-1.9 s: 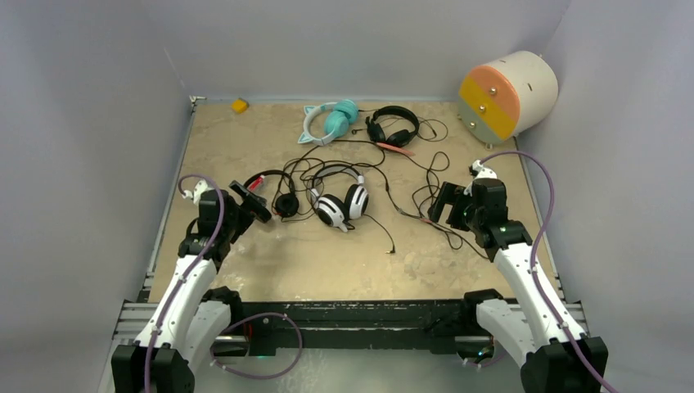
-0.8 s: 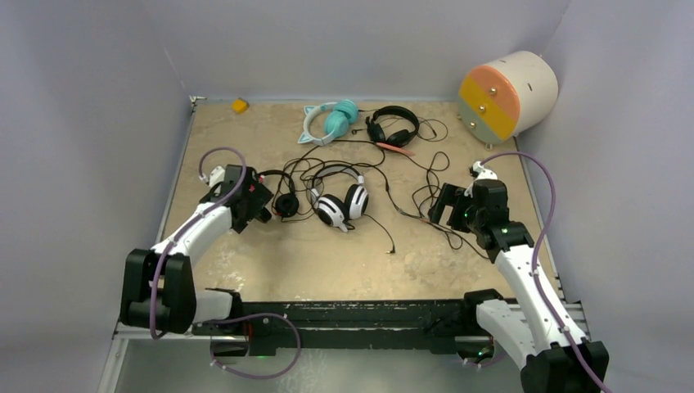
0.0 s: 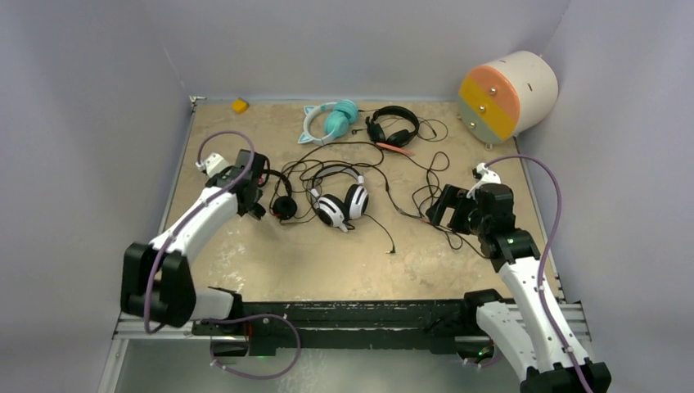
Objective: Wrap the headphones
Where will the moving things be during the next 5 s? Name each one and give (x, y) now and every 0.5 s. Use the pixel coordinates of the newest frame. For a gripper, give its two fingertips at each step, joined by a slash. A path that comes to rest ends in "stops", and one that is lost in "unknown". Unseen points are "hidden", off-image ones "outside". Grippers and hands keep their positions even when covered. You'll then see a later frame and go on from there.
small black headphones: (268, 195) (265, 201) (284, 222) (296, 236) (297, 235) (300, 235) (319, 239) (338, 244) stops
white and black headphones: (339, 196) (339, 196) (339, 196) (339, 196) (349, 193) (375, 185) (421, 176) stops
robot's left gripper: (241, 205)/(248, 198) (255, 216)/(262, 209) (280, 254)/(295, 239) (263, 240)/(287, 220) (260, 234)/(283, 215) (270, 233)/(293, 220) (288, 241)/(311, 230) (315, 267)/(339, 260) (295, 239)/(319, 235) (309, 224)/(324, 227) (306, 233)/(308, 233)
robot's right gripper: (428, 211)/(456, 217) (428, 214)/(456, 222) (398, 216)/(421, 217) (336, 206)/(360, 195) (319, 205)/(340, 190) (358, 198)/(381, 186) (360, 190)/(386, 178) (362, 235)/(388, 222) (374, 237)/(404, 228) stops

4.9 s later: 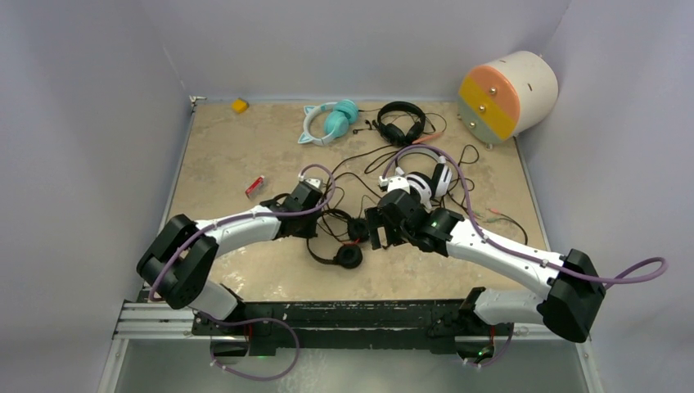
small black headphones: (337, 239) (337, 246) (339, 247) (332, 243) (326, 229) (323, 198) (320, 174) (318, 196) (316, 220) stops
robot's left gripper: (310, 231)/(312, 232) (307, 249)/(311, 248) (301, 247)/(313, 245) (302, 243)/(305, 243) (290, 234)/(291, 234) (283, 200)/(285, 199) (294, 177)/(296, 176) (283, 203)/(284, 203) (287, 208)/(288, 208) stops
robot's right gripper: (373, 237)/(403, 228) (372, 238)/(402, 229) (372, 239)/(402, 229) (373, 238)/(403, 229) (378, 236)/(408, 227) (383, 225)/(412, 213) (357, 235)/(377, 210) (368, 234)/(387, 204) (344, 197)/(369, 179) (331, 211)/(348, 202) (331, 212)/(340, 208)

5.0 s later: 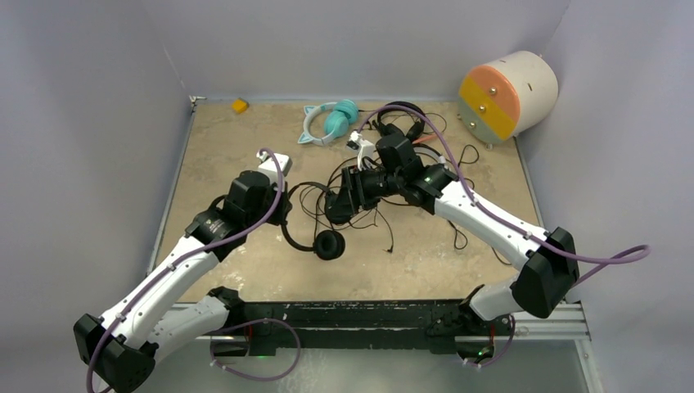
robot's left gripper: (290, 205)/(292, 206) (291, 210)/(293, 210) (294, 217)/(296, 217) (301, 220)/(302, 220) (304, 214)/(305, 214) (301, 217)/(302, 218) (301, 220)/(302, 220) (301, 215)/(302, 216) (296, 200)/(298, 200) (299, 199)/(301, 200) (300, 208)/(302, 208)
robot's right gripper: (331, 211)/(340, 208) (338, 211)/(346, 204) (340, 213)/(351, 199) (362, 239)/(379, 204) (356, 272)/(352, 234) (345, 274)/(328, 245) (339, 265)/(322, 244) (336, 252)/(330, 244) (333, 249)/(329, 238) (331, 250)/(329, 240) (332, 262)/(327, 226)

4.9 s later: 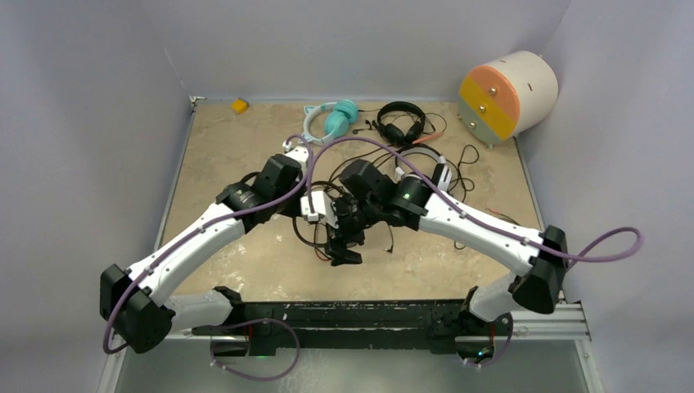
small black headphones: (326, 215) (324, 216) (323, 205) (325, 187) (330, 167) (333, 145) (311, 110) (287, 131) (283, 179) (296, 200) (308, 208)
robot's left gripper: (300, 205)/(302, 205) (300, 215)/(302, 215) (293, 206)/(295, 206) (295, 189)/(297, 188) (302, 176)/(303, 175) (312, 152)/(314, 152) (283, 120)/(285, 119) (249, 149)/(250, 148) (248, 179)/(250, 179) (265, 189)/(267, 189) (275, 195)/(277, 195)
robot's right gripper: (331, 263)/(326, 229) (348, 216)/(362, 185) (371, 206)/(396, 194) (351, 207)/(371, 196) (313, 204)/(328, 187) (310, 199)/(318, 188) (314, 231)/(314, 230) (308, 240)/(308, 240) (308, 203)/(308, 203) (327, 173)/(327, 173) (339, 162)/(340, 161)

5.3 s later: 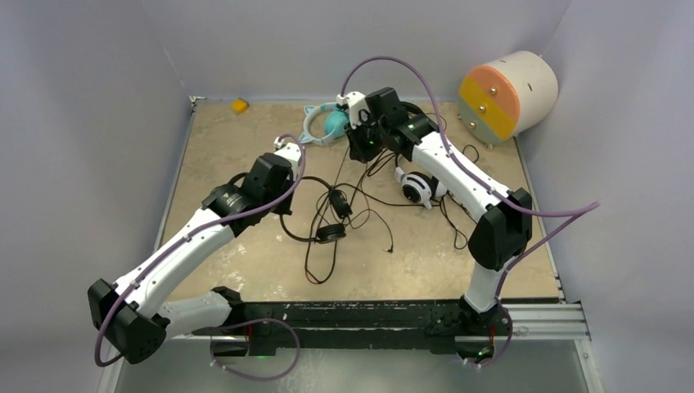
small black headphones: (314, 211) (313, 184) (312, 156) (306, 155) (297, 179) (306, 199) (317, 205) (328, 197) (340, 189) (347, 180) (348, 174)
robot's left gripper: (287, 199)/(289, 199) (309, 187)/(311, 188) (299, 165)/(301, 165) (264, 153)/(266, 152) (262, 177)/(264, 176) (271, 192)/(273, 192) (287, 212)/(289, 213) (300, 216)/(302, 217) (314, 189)/(316, 190) (324, 168)/(326, 168) (324, 167)/(326, 168)
robot's right gripper: (350, 156)/(351, 156) (346, 186)/(346, 185) (331, 225)/(331, 225) (328, 232)/(328, 232) (327, 208)/(327, 208) (346, 181)/(347, 180) (338, 177)/(342, 173) (350, 176)/(353, 173) (334, 196)/(339, 190) (357, 193)/(368, 184) (382, 203)/(405, 193)

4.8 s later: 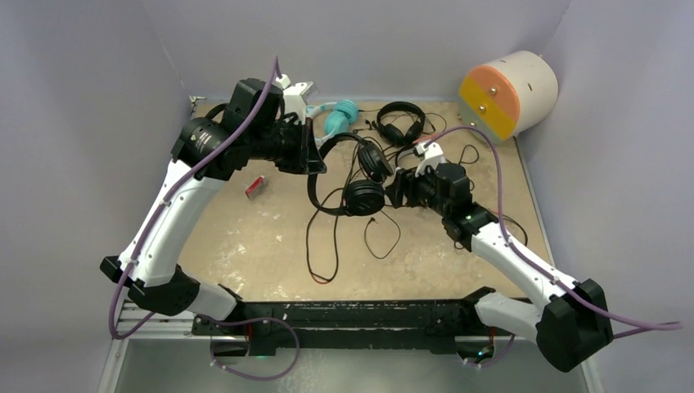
small black headphones: (349, 175) (344, 170) (332, 156) (302, 121) (267, 134) (278, 180) (301, 199) (320, 211) (336, 219) (333, 202) (337, 186)
robot's left gripper: (325, 168)/(327, 169) (321, 167)/(323, 168) (314, 160)/(315, 160) (278, 128)/(280, 127) (238, 162)/(239, 161) (245, 194)/(247, 193) (270, 200)/(272, 200) (294, 209)/(295, 209) (314, 217)/(316, 218) (315, 200)/(316, 200) (321, 186)/(322, 185)
robot's right gripper: (383, 189)/(402, 181) (375, 225)/(393, 212) (372, 232)/(372, 232) (359, 266)/(359, 266) (359, 263)/(359, 263) (340, 212)/(340, 212) (342, 154)/(342, 154) (350, 135)/(350, 135) (367, 162)/(367, 162) (370, 187)/(370, 187) (352, 226)/(353, 225)

